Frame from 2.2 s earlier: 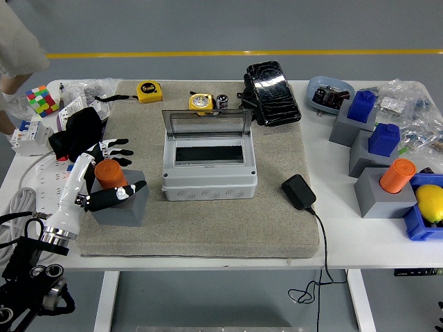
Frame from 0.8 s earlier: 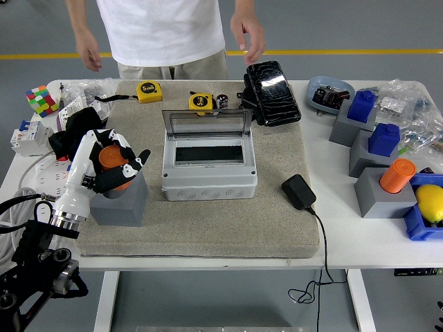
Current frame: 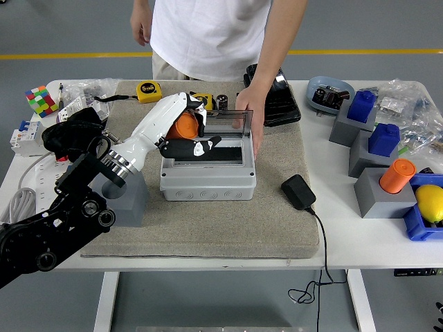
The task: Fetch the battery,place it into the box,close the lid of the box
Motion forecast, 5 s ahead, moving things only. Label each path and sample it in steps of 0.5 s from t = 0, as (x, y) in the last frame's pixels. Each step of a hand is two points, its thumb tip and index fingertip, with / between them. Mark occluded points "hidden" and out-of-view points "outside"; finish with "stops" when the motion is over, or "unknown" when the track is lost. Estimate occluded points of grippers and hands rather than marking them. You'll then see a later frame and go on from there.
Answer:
orange cylindrical battery: (183, 130) (197, 147) (196, 147) (198, 146) (201, 148) (202, 148) (198, 151) (195, 154) stops
left robot hand: (220, 138)/(205, 119) (228, 162)/(225, 136) (228, 164)/(228, 143) (231, 161)/(234, 137) (234, 167)/(241, 140) (235, 167)/(242, 141) (234, 164)/(237, 134) (238, 158)/(239, 124) (241, 148)/(236, 114) (212, 147)/(209, 113) (184, 162)/(184, 128)

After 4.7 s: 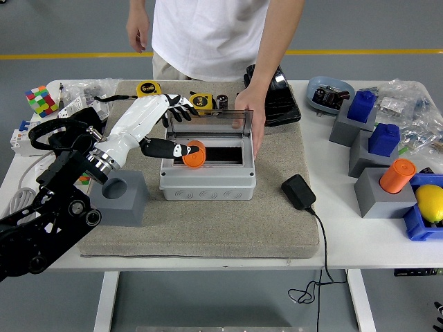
orange cylindrical battery: (195, 154) (195, 154) (195, 154) (202, 154) (209, 154) (211, 154) (212, 149) hidden hidden hidden hidden
left robot hand: (199, 149)/(198, 115) (174, 170)/(175, 137) (189, 180)/(188, 147) (198, 185)/(197, 153) (212, 185)/(211, 152) (214, 185)/(213, 153) (196, 176)/(193, 146) (180, 158)/(173, 128) (188, 137)/(180, 103) (209, 135)/(198, 103) (216, 132)/(205, 100)

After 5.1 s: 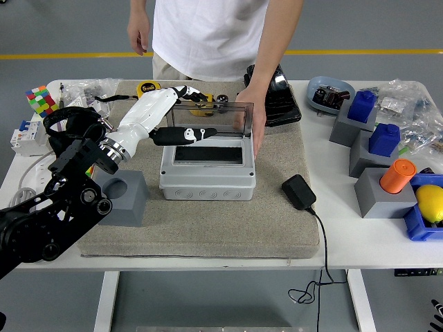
grey box with transparent hinged lid: (208, 154) (208, 154) (208, 156) (208, 160) (210, 166) stops
left robot hand: (217, 131)/(206, 99) (213, 122)/(201, 87) (219, 127)/(208, 95) (218, 148)/(210, 114) (216, 162)/(207, 129) (215, 169)/(208, 136) (199, 144)/(189, 112) (151, 88)/(136, 58) (91, 57)/(73, 33) (60, 42)/(39, 19) (57, 41)/(37, 18)
human hand on the left: (145, 50)/(142, 55) (147, 50)/(143, 55) (147, 50)/(144, 55) (147, 50)/(144, 55) (147, 50)/(143, 55) (145, 50)/(142, 55) (136, 40)/(133, 45) (119, 28)/(117, 33) outside outside outside
human hand on the right: (236, 127)/(255, 156) (236, 127)/(254, 156) (236, 127)/(254, 156) (236, 127)/(254, 156) (234, 127)/(255, 154) (235, 127)/(255, 153) (236, 125)/(259, 150) (236, 122)/(267, 146) outside outside outside

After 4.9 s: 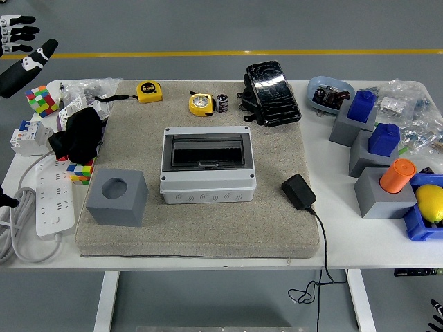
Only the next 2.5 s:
left robot hand: (56, 41)/(35, 19) (61, 42)/(42, 19) (68, 52)/(49, 28) (64, 55)/(46, 32) stops

